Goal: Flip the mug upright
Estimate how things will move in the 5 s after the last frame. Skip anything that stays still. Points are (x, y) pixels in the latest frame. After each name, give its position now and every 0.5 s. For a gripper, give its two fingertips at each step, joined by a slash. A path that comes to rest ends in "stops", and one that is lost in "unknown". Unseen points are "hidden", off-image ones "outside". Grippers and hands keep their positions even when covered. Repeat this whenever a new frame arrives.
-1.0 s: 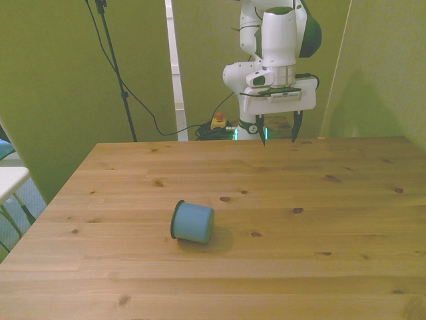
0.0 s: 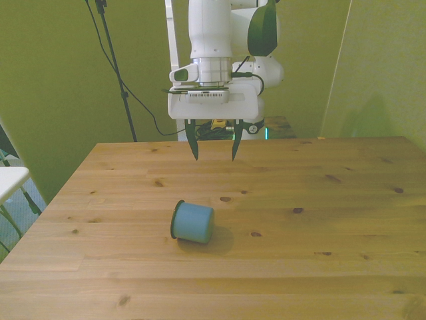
blue enamel mug: (192, 222) (192, 222) (192, 222) (192, 222) (192, 222) (192, 222) (192, 222) (192, 222) (199, 222) (205, 223) (209, 222)
gripper: (198, 157)/(231, 158) (165, 165)/(197, 165) (139, 190)/(171, 190) (153, 205)/(184, 201) (176, 215)/(205, 205) (186, 221)/(212, 205) (184, 216)/(209, 198) (193, 221)/(216, 200) (206, 222)/(227, 198) (211, 220)/(229, 198) (217, 213)/(225, 204)

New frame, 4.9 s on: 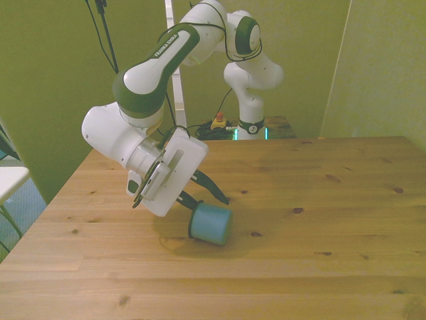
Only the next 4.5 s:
blue enamel mug: (210, 223) (206, 214) (203, 205) (196, 193) (208, 197) (206, 199) (203, 200) stops
gripper: (216, 215)/(227, 202) (220, 208)/(221, 207) (211, 192)/(211, 192) (212, 185)/(212, 185) (223, 191)/(223, 191) (221, 194)/(221, 194) (220, 198)/(220, 198) (219, 197)/(219, 197) (209, 172)/(228, 169) (241, 157)/(268, 149)

